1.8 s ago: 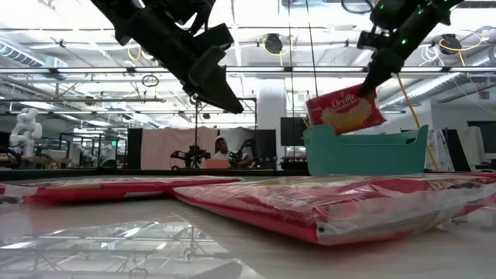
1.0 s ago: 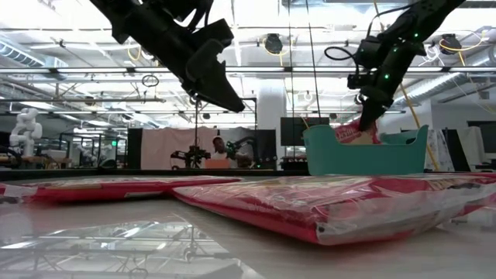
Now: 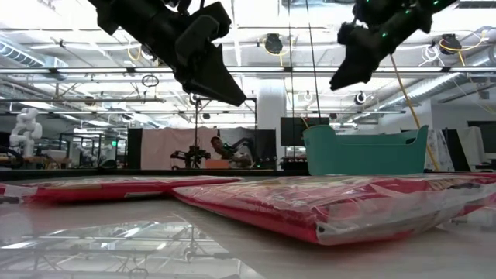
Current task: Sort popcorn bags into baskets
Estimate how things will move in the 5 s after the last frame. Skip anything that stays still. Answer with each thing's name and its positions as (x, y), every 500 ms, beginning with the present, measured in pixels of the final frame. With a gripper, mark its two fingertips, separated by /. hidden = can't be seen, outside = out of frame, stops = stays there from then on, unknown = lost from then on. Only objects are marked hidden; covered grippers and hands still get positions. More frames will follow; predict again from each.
red popcorn bag: hidden hidden hidden hidden hidden (401, 168) (367, 147) (354, 134) (340, 123) (332, 120) (292, 109)
robot's left gripper: (241, 103)/(244, 100) (243, 110)/(246, 106) (252, 113)/(257, 108) (248, 106)/(252, 101) (255, 103)/(259, 100) (263, 94)/(268, 90) (288, 73)/(295, 72) (309, 102)/(321, 105) (310, 112)/(319, 113) (307, 129)/(307, 129) (272, 118)/(273, 117)
robot's right gripper: (332, 80)/(333, 84) (350, 100)/(346, 105) (422, 121)/(404, 127) (433, 157)/(411, 156) (420, 182)/(410, 180) (393, 148)/(393, 148) (364, 104)/(364, 104) (351, 96)/(351, 96) (337, 70)/(337, 70) (332, 64)/(332, 64) (327, 45)/(326, 54)

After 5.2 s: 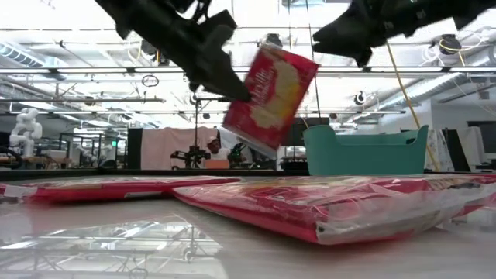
red popcorn bag: (270, 99) (243, 118) (246, 122) (256, 118) (283, 109) (305, 80) (300, 65) (285, 68) (279, 91) (284, 115) (286, 126)
robot's left gripper: (248, 99)/(249, 99) (222, 113)/(222, 112) (224, 117)/(224, 117) (230, 110)/(231, 110) (215, 117)/(221, 116) (237, 94)/(243, 87) (247, 62)/(251, 52) (248, 64)/(248, 63) (242, 90)/(242, 90) (255, 111)/(256, 111) (254, 122)/(254, 122)
robot's right gripper: (317, 36)/(317, 46) (277, 50)/(279, 57) (258, 84)/(261, 89) (262, 90)/(262, 90) (299, 77)/(299, 77) (324, 57)/(324, 58) (319, 47)/(318, 48) (306, 48)/(306, 49) (326, 58)/(324, 67) (321, 64)/(318, 70) (311, 107)/(308, 109)

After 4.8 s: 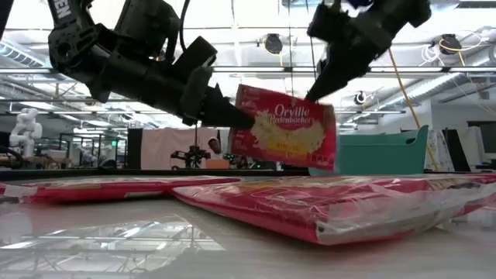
red popcorn bag: (284, 127) (289, 125) (295, 123) (300, 121) (328, 98) (343, 102) (349, 123) (350, 137) hidden hidden hidden
robot's left gripper: (254, 121)/(255, 121) (254, 122)/(255, 122) (254, 123)/(254, 123) (250, 121)/(253, 122) (240, 133)/(250, 131) (242, 132)/(249, 130) (242, 133)/(249, 130) (242, 133)/(249, 130) (242, 134)/(249, 132) (240, 138)/(247, 135) (240, 138)/(246, 136)
robot's right gripper: (312, 97)/(310, 100) (305, 93)/(302, 95) (303, 118)/(300, 121) (316, 114)/(316, 115) (341, 82)/(340, 82) (355, 95)/(355, 95) (358, 122)/(358, 122) (351, 126)/(351, 126) (353, 131)/(355, 131) (347, 148)/(348, 147) (338, 123)/(339, 123)

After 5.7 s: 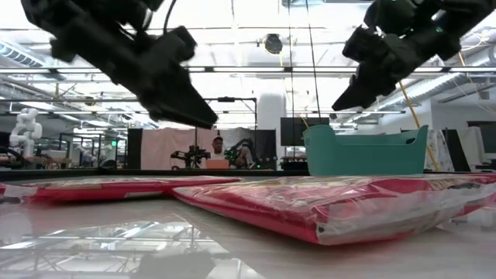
red popcorn bag: (126, 188) (126, 188) (125, 188) (131, 184) (164, 169) (192, 156) (205, 148) (217, 140) (229, 131) (241, 122) (252, 113)
robot's left gripper: (213, 126)/(217, 121) (192, 141)/(190, 123) (193, 184)/(190, 176) (193, 192)/(192, 193) (196, 152)/(196, 152) (197, 124)/(197, 124) (200, 120)/(200, 120) (207, 104)/(207, 104) (204, 48)/(207, 35) (228, 61)/(230, 37) (240, 76)/(240, 74)
robot's right gripper: (337, 102)/(336, 103) (343, 105)/(341, 106) (346, 105)/(344, 106) (346, 104)/(343, 105) (331, 105)/(330, 106) (309, 127)/(309, 131) (230, 135)/(236, 146) (226, 135)/(227, 136) (261, 101)/(261, 102) (277, 82)/(277, 83) (275, 91)/(275, 92)

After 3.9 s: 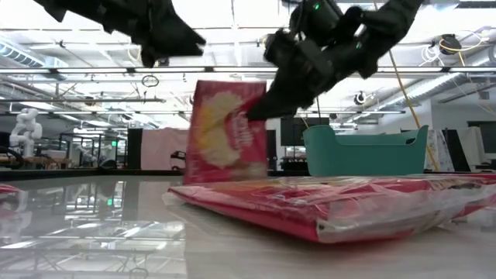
red popcorn bag: (227, 133) (238, 124) (250, 115) (250, 85) (248, 55) (254, 49) (276, 57) (298, 88) (336, 116) (339, 81) (342, 76)
robot's left gripper: (204, 54)/(206, 44) (222, 54)/(225, 28) (239, 78)/(240, 71) (235, 49)/(235, 48) (227, 31)/(227, 30) (226, 28)/(226, 28) (243, 30)/(244, 29) (245, 58)/(248, 43) (247, 92)/(251, 76) (247, 96)/(250, 85) (273, 80)/(284, 64)
robot's right gripper: (254, 113)/(253, 115) (276, 80)/(276, 81) (276, 89)/(276, 90) (286, 88)/(285, 91) (298, 91)/(297, 98) (298, 57)/(297, 66) (298, 61)/(298, 62) (330, 85)/(329, 86) (364, 99)/(363, 99) (361, 65)/(361, 66) (373, 67)/(373, 68)

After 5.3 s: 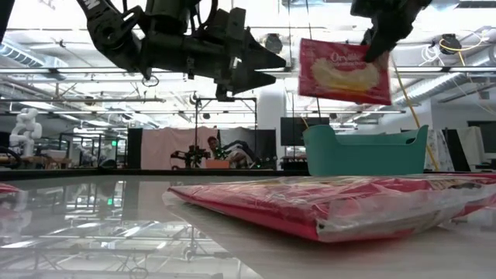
red popcorn bag: (344, 72) (332, 88) (325, 92) (319, 91) (314, 87) (313, 69) (312, 65) (326, 75) (341, 94) (346, 119) (345, 130)
robot's left gripper: (277, 80)/(286, 65) (284, 96)/(288, 89) (284, 96)/(289, 89) (284, 96)/(287, 91) (282, 97)/(283, 96) (284, 78)/(284, 78) (284, 73)/(284, 73) (280, 81)/(286, 70) (278, 98)/(288, 84) (279, 100)/(287, 89) (282, 99)/(290, 88)
robot's right gripper: (366, 58)/(365, 59) (354, 78)/(353, 79) (351, 80)/(351, 81) (346, 76)/(346, 77) (348, 68)/(346, 73) (338, 49)/(335, 54) (338, 63)/(336, 65) (350, 63)/(350, 63) (363, 78)/(363, 78) (362, 107)/(362, 107) (358, 119)/(360, 119)

